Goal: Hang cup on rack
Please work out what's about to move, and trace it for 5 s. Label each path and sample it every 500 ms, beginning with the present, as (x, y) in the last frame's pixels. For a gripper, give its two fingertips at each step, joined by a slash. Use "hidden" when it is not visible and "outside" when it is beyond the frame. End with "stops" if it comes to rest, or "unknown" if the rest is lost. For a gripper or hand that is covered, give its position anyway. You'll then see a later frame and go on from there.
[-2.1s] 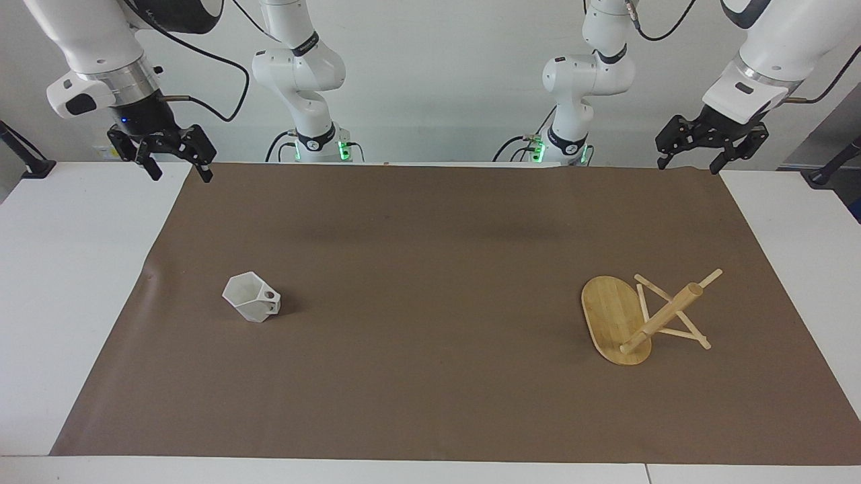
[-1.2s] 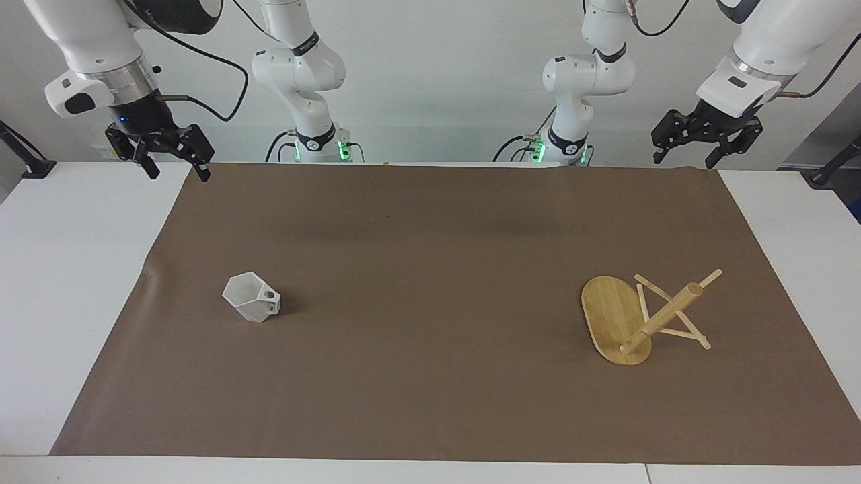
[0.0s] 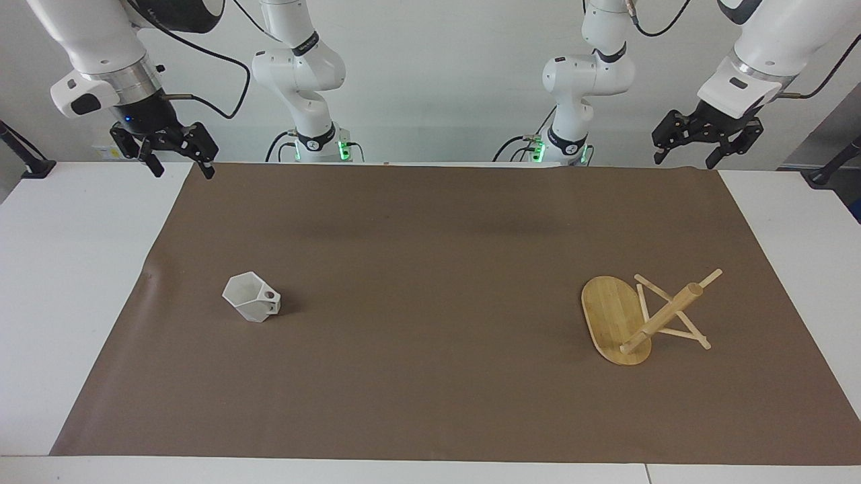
robot's right gripper: (162, 174)/(209, 176) (159, 175)/(207, 176) (157, 176)/(205, 177) (155, 177)/(203, 178) (155, 179)/(204, 180) (153, 182)/(203, 183) (153, 196)/(203, 196) (159, 229)/(207, 230) (172, 265)/(217, 266) (190, 277)/(232, 278) (195, 285)/(234, 289)

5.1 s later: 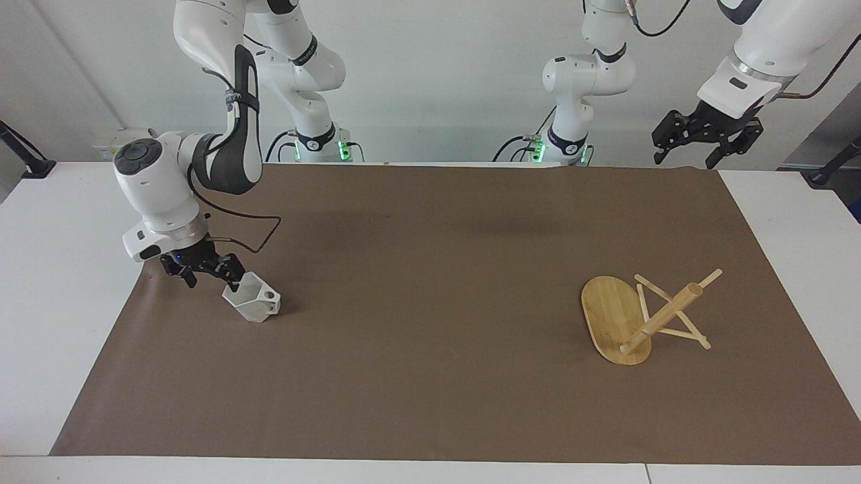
white hexagonal cup: (252, 297) (252, 297) (252, 297) (252, 297) (252, 297) (253, 298) (256, 299) (270, 297) (303, 284) (344, 264) (388, 245)
robot's right gripper: (195, 286)/(235, 289) (201, 291)/(239, 296) (203, 292)/(241, 296) (216, 295)/(247, 299) (226, 299)/(242, 301) (232, 300)/(234, 301) (232, 301)/(234, 301) (248, 300)/(250, 301) (277, 287)/(279, 287) (322, 270)/(324, 270) (365, 253)/(367, 253)

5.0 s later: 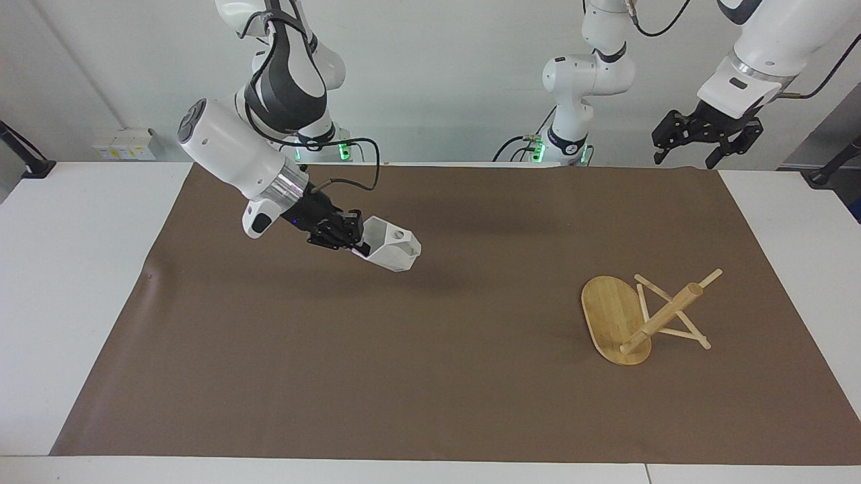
white hexagonal cup: (387, 245) (421, 229) (448, 219) (476, 215) (502, 209) (517, 200) (526, 194) (534, 190) stops
robot's left gripper: (660, 160)/(709, 163) (658, 162)/(705, 162) (621, 168)/(656, 159) (597, 181)/(607, 161) (570, 227)/(564, 190) (559, 249)/(552, 208) (554, 236)/(550, 193) (560, 223)/(556, 181) (559, 219)/(555, 176) (556, 221)/(550, 178) (548, 221)/(542, 181)
robot's right gripper: (365, 253)/(367, 253) (402, 237)/(403, 236) (426, 232)/(428, 231) (451, 229)/(453, 228) (477, 222)/(479, 221) (492, 213)/(494, 212) (505, 204)/(507, 203) stops

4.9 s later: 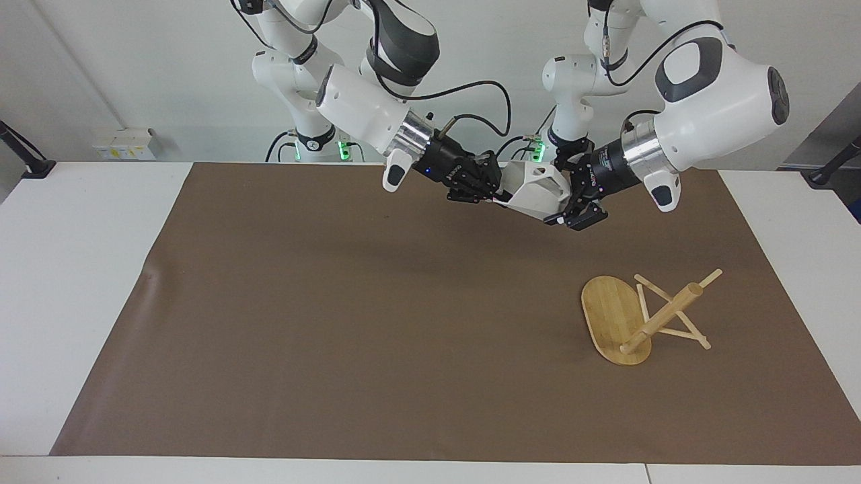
white hexagonal cup: (534, 190) (538, 187) (542, 185) (550, 201) (561, 236) (581, 258) (594, 267) (605, 275) (611, 285) (626, 292) (639, 299)
robot's left gripper: (548, 221)/(542, 178) (550, 218)/(544, 187) (556, 216)/(549, 185) (570, 230)/(556, 199) (584, 252)/(563, 225) (603, 264)/(578, 241) (614, 270)/(587, 249) (621, 276)/(593, 257) (624, 283)/(596, 267) (634, 289)/(606, 274) (643, 294)/(615, 282)
robot's right gripper: (509, 203)/(511, 202) (511, 201)/(513, 200) (511, 201)/(517, 197) (494, 207)/(522, 187) (491, 208)/(522, 186) (476, 221)/(509, 197) (407, 260)/(446, 241) (323, 277)/(366, 263) (255, 260)/(301, 251) (224, 241)/(270, 236) (198, 225)/(245, 223)

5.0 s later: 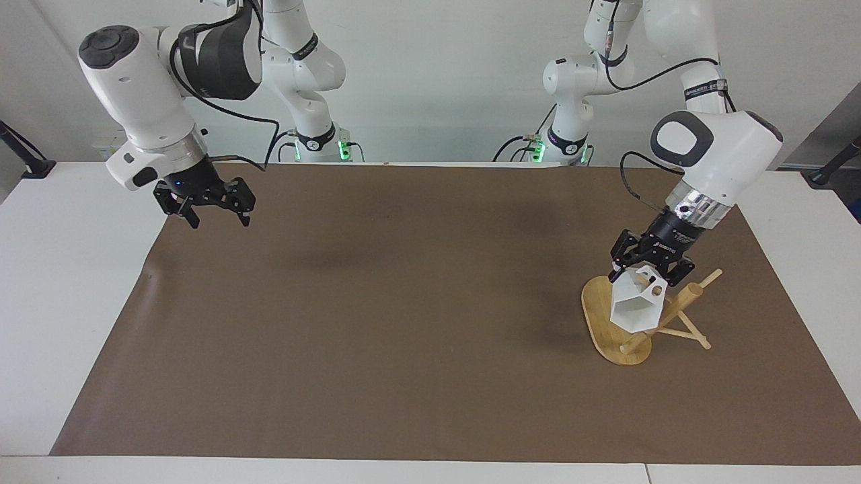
robot's left gripper: (643, 294)/(615, 282) (644, 297)/(616, 287) (643, 297)/(615, 287) (648, 291)/(611, 276) (658, 275)/(619, 254) (656, 263)/(622, 233) (662, 254)/(637, 222) (657, 245)/(655, 216) (664, 226)/(693, 211) (663, 202)/(709, 200) (662, 188)/(710, 190)
robot's right gripper: (198, 225)/(245, 223) (183, 212)/(229, 212) (175, 191)/(222, 191) stops

